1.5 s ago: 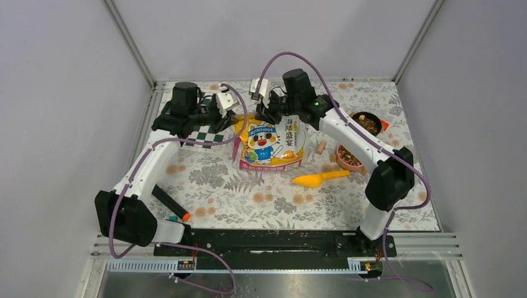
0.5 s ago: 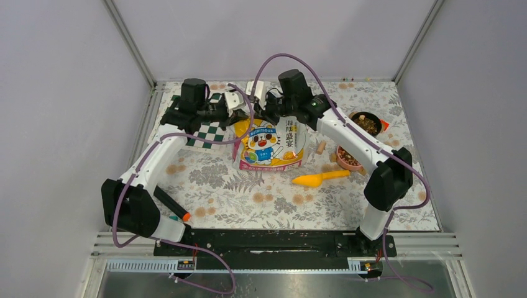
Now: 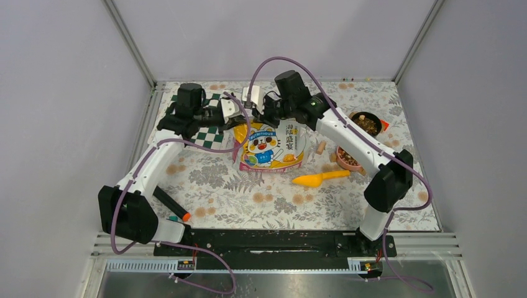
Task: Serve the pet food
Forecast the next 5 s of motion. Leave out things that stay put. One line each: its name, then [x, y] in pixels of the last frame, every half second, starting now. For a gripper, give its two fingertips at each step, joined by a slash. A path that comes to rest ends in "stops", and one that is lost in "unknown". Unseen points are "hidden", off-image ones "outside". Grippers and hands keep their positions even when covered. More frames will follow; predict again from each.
pet food bag with cartoon cat: [270, 144] [265, 144] [259, 143] stops
robot's left gripper: [246, 119]/[246, 120] [241, 118]/[241, 119] [223, 118]/[224, 120] [242, 108]/[246, 123] [264, 100]/[268, 116] [288, 109]/[290, 119] [292, 115]/[292, 118] [291, 115]/[291, 115] [288, 115]/[288, 115] [282, 113]/[282, 114] [272, 113]/[272, 114]
robot's right gripper: [257, 121]/[257, 121] [266, 119]/[266, 119] [282, 121]/[284, 113] [294, 121]/[296, 112] [293, 114]/[293, 114] [294, 120]/[294, 120] [294, 120]/[294, 120] [296, 117]/[296, 117] [297, 117]/[297, 117] stops

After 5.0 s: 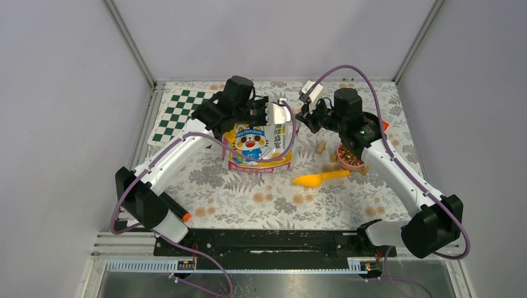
robot's left gripper: [270, 113]/[270, 114] [248, 114]/[248, 114] [244, 116]/[244, 116] [254, 117]/[254, 123] [266, 118]/[266, 127] [275, 118]/[275, 125] [277, 121]/[277, 122] [267, 118]/[267, 118] [245, 114]/[245, 114] [234, 113]/[234, 113] [222, 114]/[223, 115]
robot's right gripper: [299, 114]/[299, 114] [300, 115]/[300, 115] [302, 117]/[302, 117] [303, 122]/[309, 112] [293, 124]/[299, 109] [288, 121]/[288, 121] [291, 121]/[291, 121] [293, 119]/[293, 119] [294, 116]/[294, 116] [299, 115]/[299, 115] [300, 115]/[300, 115]

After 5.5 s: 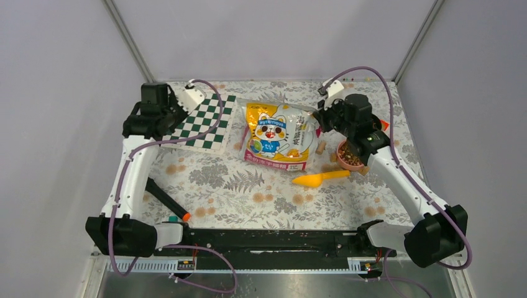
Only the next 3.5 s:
small tan cork-like piece: [321, 147] [330, 144] [335, 146] hidden [335, 146] stops
robot's left gripper: [177, 116]/[178, 116] [185, 103]/[199, 116] [190, 105]/[210, 107] [189, 147]/[209, 134] [193, 149]/[214, 140] [192, 149]/[214, 141] [177, 144]/[202, 138] [155, 152]/[182, 145]
robot's right gripper: [314, 113]/[314, 113] [299, 104]/[316, 91] [342, 109]/[361, 114] [337, 146]/[341, 147] [317, 139]/[318, 140] [315, 131]/[321, 133] [353, 122]/[377, 130] [438, 155]/[462, 170]

